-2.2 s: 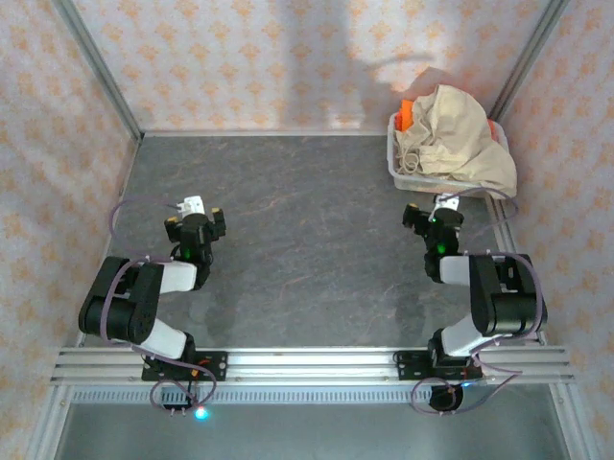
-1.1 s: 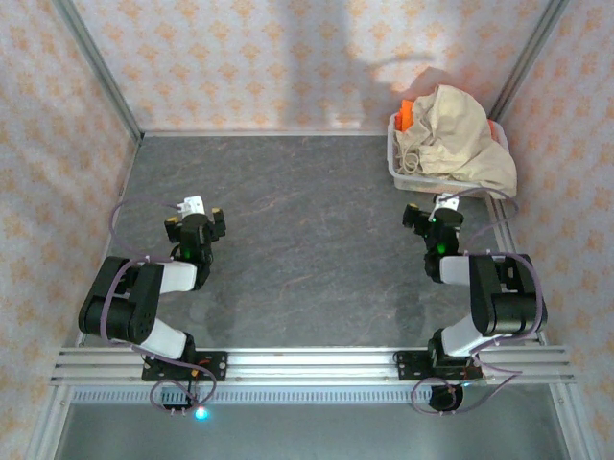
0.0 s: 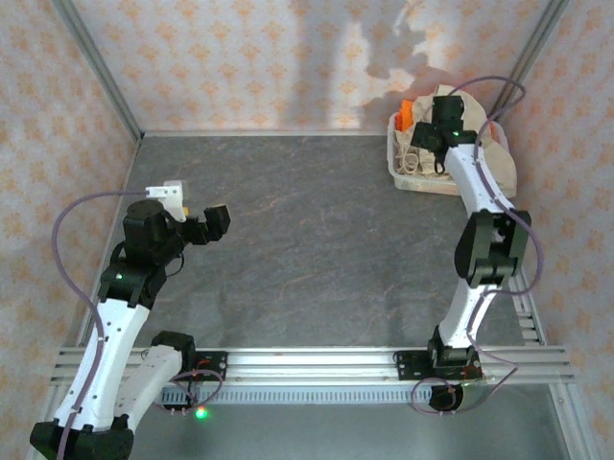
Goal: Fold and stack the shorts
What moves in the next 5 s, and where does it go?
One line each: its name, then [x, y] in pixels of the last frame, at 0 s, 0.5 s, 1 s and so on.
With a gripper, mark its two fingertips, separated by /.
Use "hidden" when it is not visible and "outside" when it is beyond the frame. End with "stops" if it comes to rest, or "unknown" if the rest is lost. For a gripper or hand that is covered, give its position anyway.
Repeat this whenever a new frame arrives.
beige drawstring shorts: [455, 141] [454, 142] [451, 142] [424, 142] [346, 156] [293, 209] [303, 214] [313, 219] [318, 223] [316, 227] [315, 232]
robot's left gripper: [187, 208]/[223, 207] [191, 216]/[226, 217] [190, 219]/[225, 221] [190, 221]/[225, 223] [189, 221]/[225, 223] [183, 219]/[219, 220] [223, 226]/[254, 224] [239, 232]/[269, 227] [225, 233]/[253, 221] [227, 235]/[253, 224] [244, 241]/[263, 233]
robot's right gripper: [424, 136]/[455, 144] [420, 154]/[437, 158] [431, 151]/[431, 152] [425, 98]/[425, 98] [317, 76]/[318, 76] [330, 138]/[341, 136] [348, 197]/[378, 192] [306, 254]/[328, 243] [295, 268]/[307, 263] [314, 234]/[314, 234] [340, 217]/[340, 217]

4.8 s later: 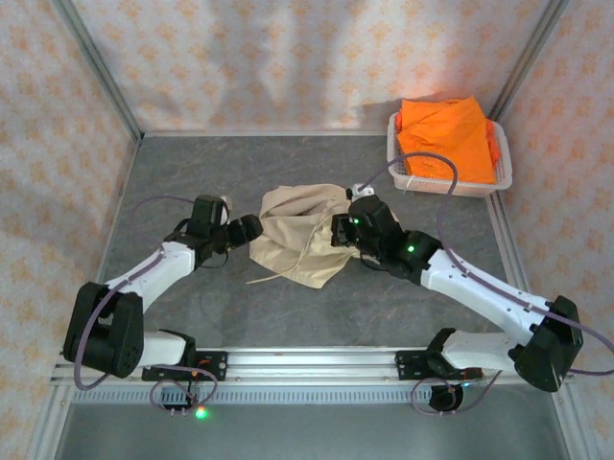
beige drawstring shorts: [315, 232] [317, 233] [319, 230] [306, 197] [292, 180] [295, 226] [297, 226] [299, 225] [302, 220] [305, 216] [307, 215]
robot's left gripper: [237, 237]/[259, 227] [248, 247]/[264, 241] [261, 240]/[261, 240] [217, 131]/[217, 131] [182, 190]/[195, 187] [169, 227]/[201, 212] [198, 247]/[226, 230] [201, 246]/[229, 229] [202, 247]/[230, 230] [189, 251]/[216, 230] [197, 281]/[212, 257]
robot's right gripper: [336, 218]/[336, 218] [342, 214]/[342, 214] [346, 212]/[346, 212] [366, 129]/[366, 129] [360, 167]/[360, 167] [326, 280]/[345, 273] [366, 227]/[388, 237] [386, 222]/[394, 241] [380, 227]/[381, 232] [371, 174]/[371, 174] [367, 176]/[384, 189]

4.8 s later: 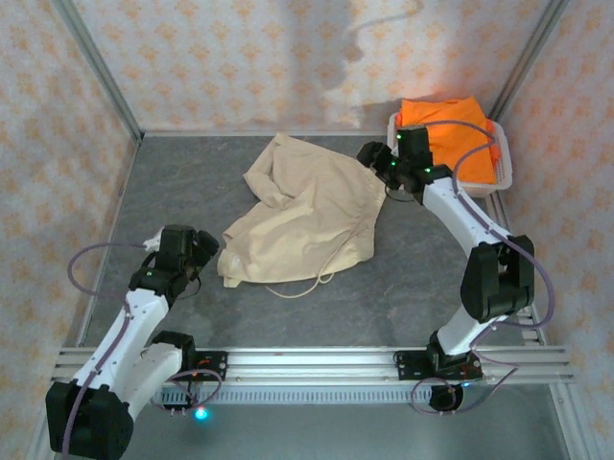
beige drawstring shorts: [307, 215] [307, 215] [308, 213] [309, 211] [308, 210] [307, 208] [299, 197] [294, 190] [295, 195] [271, 139] [273, 198]
robot's left gripper: [187, 266]/[207, 242] [214, 284]/[224, 264] [226, 273]/[228, 267] [226, 239]/[226, 239] [224, 246]/[224, 246] [224, 246]/[224, 246] [213, 225]/[213, 225] [198, 203]/[198, 203] [201, 199]/[201, 199] [154, 100]/[154, 100] [185, 239]/[185, 239]
robot's right gripper: [362, 156]/[378, 170] [381, 209]/[395, 222] [383, 234]/[394, 248] [372, 246]/[380, 262] [357, 255]/[363, 269] [353, 254]/[355, 259] [358, 218]/[358, 218] [366, 182]/[366, 182] [352, 172]/[352, 172] [343, 82]/[343, 82] [339, 224]/[339, 224]

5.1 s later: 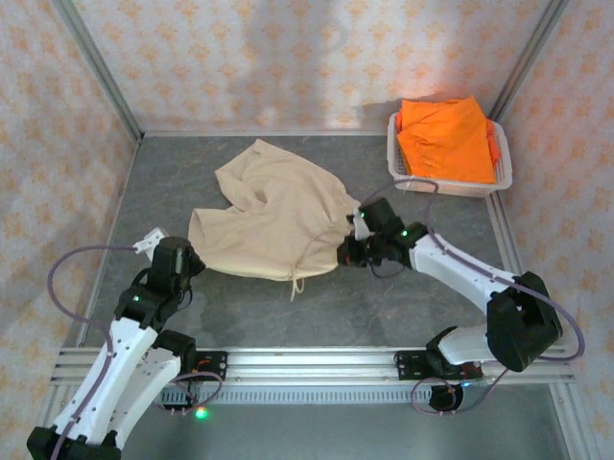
beige drawstring shorts: [275, 216] [274, 208] [279, 197] [276, 183] [261, 167] [283, 228] [278, 223] [284, 213] [288, 214] [289, 214] [290, 218]
robot's left gripper: [184, 253]/[184, 253] [172, 217]/[172, 217] [181, 168]/[181, 168] [178, 140]/[178, 140] [160, 151]/[160, 151] [180, 218]/[180, 218] [206, 163]/[206, 163] [247, 127]/[247, 127] [230, 126]/[265, 121] [242, 193]/[271, 180] [240, 222]/[266, 207]
robot's right gripper: [338, 257]/[338, 257] [337, 247]/[337, 247] [363, 179]/[363, 179] [353, 136]/[353, 136] [351, 131]/[351, 131] [351, 234]/[351, 234] [354, 236]/[354, 236] [362, 229]/[362, 229] [367, 202]/[386, 219] [305, 235]/[324, 249] [318, 251]/[338, 264]

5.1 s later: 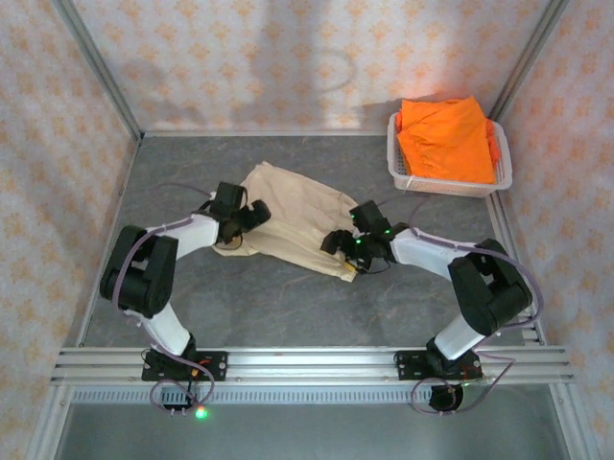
beige drawstring shorts: [291, 219] [286, 240] [286, 240] [286, 240] [286, 241] [286, 241] [283, 240] [287, 240] [327, 239] [377, 235] [371, 238]
robot's left gripper: [237, 229]/[263, 213] [224, 249]/[250, 232] [245, 236]/[269, 219] [253, 246]/[276, 229] [244, 237]/[268, 223] [233, 238]/[259, 225] [232, 243]/[258, 231] [229, 244]/[255, 231] stops
robot's right gripper: [325, 251]/[345, 264] [340, 243]/[362, 254] [324, 214]/[344, 226] [324, 213]/[343, 227] [338, 204]/[364, 218] [353, 232]/[384, 238] [343, 238]/[364, 244] [352, 239]/[355, 239] [394, 220]/[397, 219] [422, 182]/[425, 180] [372, 206]/[374, 204]

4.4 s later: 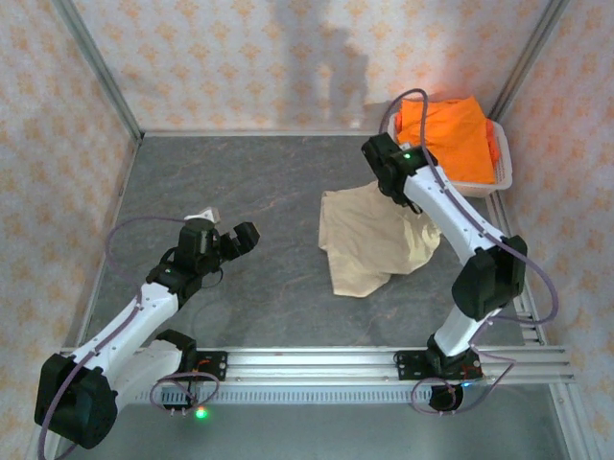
beige drawstring shorts: [378, 235] [373, 238] [367, 241] [362, 243] [354, 244] [348, 245] [348, 245] [348, 245] [348, 245] [343, 250] [343, 250]
robot's left gripper: [226, 243]/[253, 230] [227, 246]/[253, 233] [230, 246]/[256, 233] [236, 240]/[260, 227] [238, 239]/[261, 224] [273, 213]/[294, 198] [316, 213]/[337, 198] [317, 221]/[338, 205] [313, 229]/[334, 214] [299, 211]/[322, 198] [237, 197]/[263, 184]
robot's right gripper: [426, 187]/[429, 186] [381, 198]/[384, 196] [317, 226]/[350, 224] [326, 215]/[350, 230] [318, 237]/[333, 256] [331, 221]/[357, 235] [350, 244]/[382, 251] [326, 260]/[360, 261] [324, 269]/[356, 270] [316, 267]/[349, 270] [314, 233]/[345, 234]

